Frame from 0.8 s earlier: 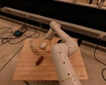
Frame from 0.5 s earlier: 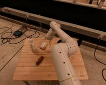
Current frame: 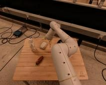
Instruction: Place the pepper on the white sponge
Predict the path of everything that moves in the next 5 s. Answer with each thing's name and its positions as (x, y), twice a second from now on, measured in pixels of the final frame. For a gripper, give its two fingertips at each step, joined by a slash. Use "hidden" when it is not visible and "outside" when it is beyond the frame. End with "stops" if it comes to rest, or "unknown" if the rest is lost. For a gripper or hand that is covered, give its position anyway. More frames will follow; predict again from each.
robot's right gripper: (41, 44)/(50, 49) (41, 44)/(50, 49) (41, 44)/(50, 49) (41, 44)/(50, 49) (41, 44)/(50, 49) (41, 44)/(50, 47) (39, 47)/(49, 51) (39, 53)/(49, 55) (36, 57)/(47, 59) (35, 59)/(46, 61) (35, 60)/(45, 61)

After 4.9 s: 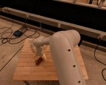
dark red pepper: (40, 61) (40, 59) (40, 58) (40, 57) hidden hidden (43, 45) stops
robot's right gripper: (35, 60)/(46, 61) (38, 61)/(43, 61) (40, 60)/(41, 60) (42, 55)/(42, 55) (42, 49)/(43, 49) (43, 46)/(43, 46) (44, 45)/(45, 45) (42, 44)/(47, 45) (40, 43)/(49, 45) stops

